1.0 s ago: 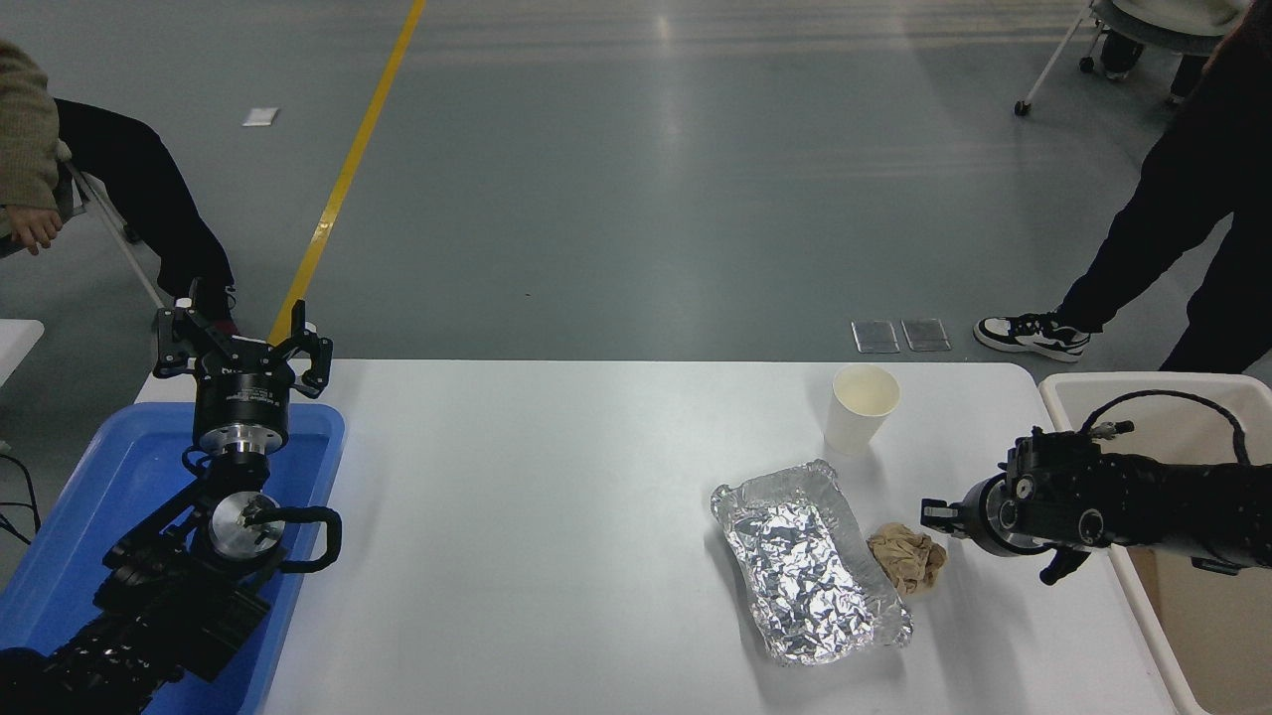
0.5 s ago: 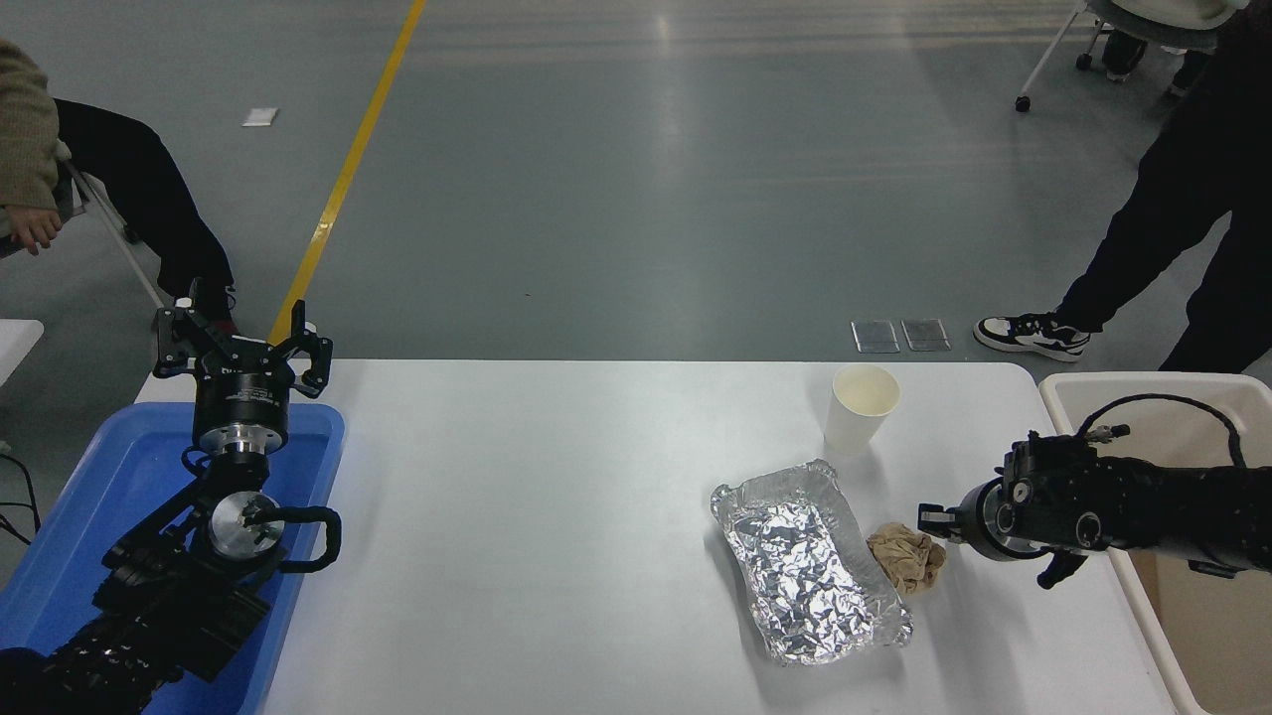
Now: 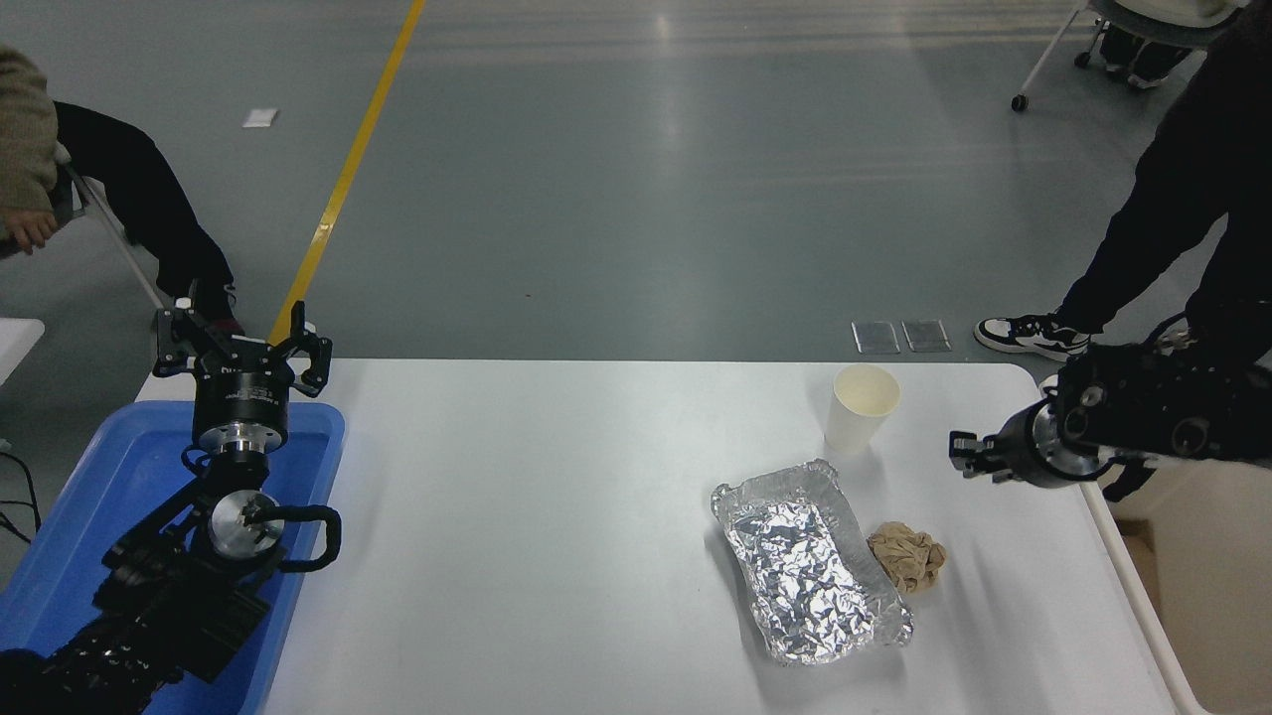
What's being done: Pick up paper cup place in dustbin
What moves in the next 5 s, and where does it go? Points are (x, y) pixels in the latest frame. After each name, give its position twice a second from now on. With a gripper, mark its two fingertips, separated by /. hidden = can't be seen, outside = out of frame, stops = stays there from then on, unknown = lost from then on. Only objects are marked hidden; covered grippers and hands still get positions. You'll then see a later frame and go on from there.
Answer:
white paper cup: (859, 413) (859, 413) (859, 413) (859, 413) (859, 413) (859, 412) (859, 410) (862, 414) (880, 363) (896, 357) (971, 345)
robot's right gripper: (946, 467)/(1029, 481) (996, 448)/(1092, 458) (932, 438)/(1040, 418) (916, 430)/(1027, 410) (887, 329)/(978, 327) (887, 372)/(965, 382) (911, 412)/(917, 414) (901, 413)/(901, 413) (914, 345)/(914, 345) (935, 327)/(935, 327) (963, 317)/(963, 317)

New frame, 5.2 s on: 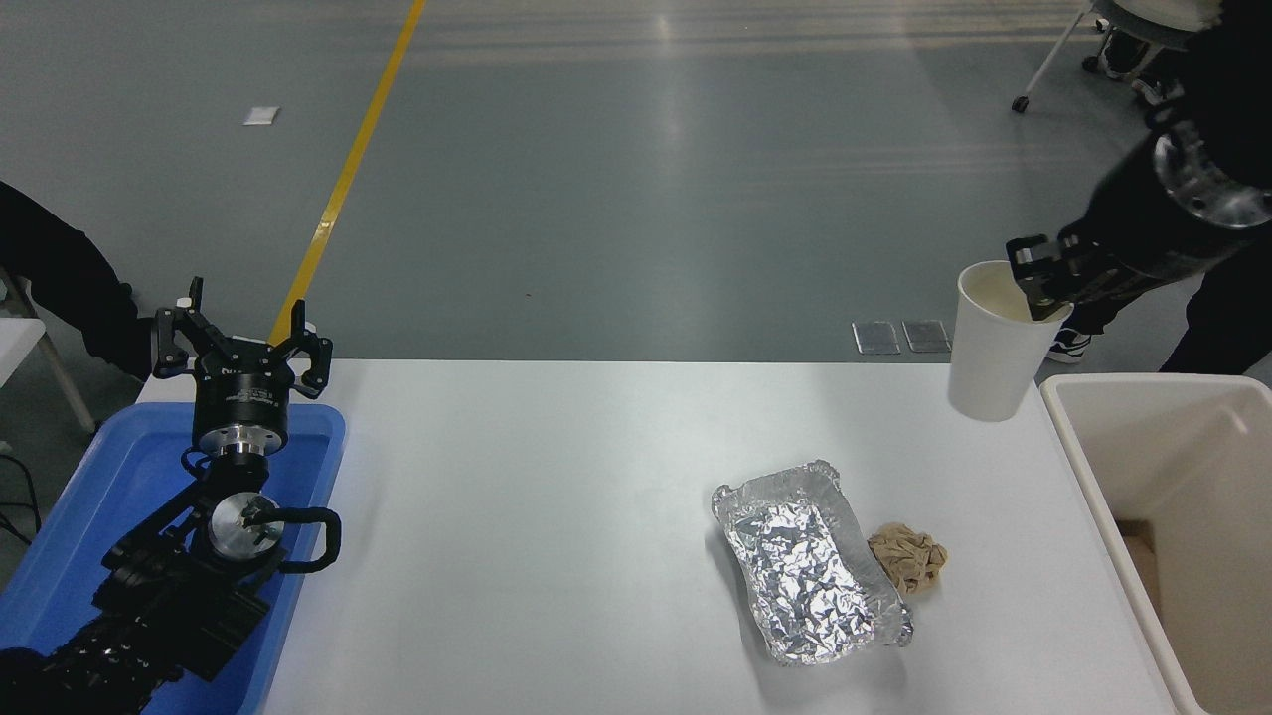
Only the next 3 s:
white paper cup: (1004, 340) (1189, 386) (1238, 450) hidden hidden hidden hidden
robot's right gripper: (1017, 308)/(1017, 308) outside outside (1211, 495)/(1270, 530) (1193, 492)/outside (1116, 361)/(1214, 389) (895, 403)/(994, 405)

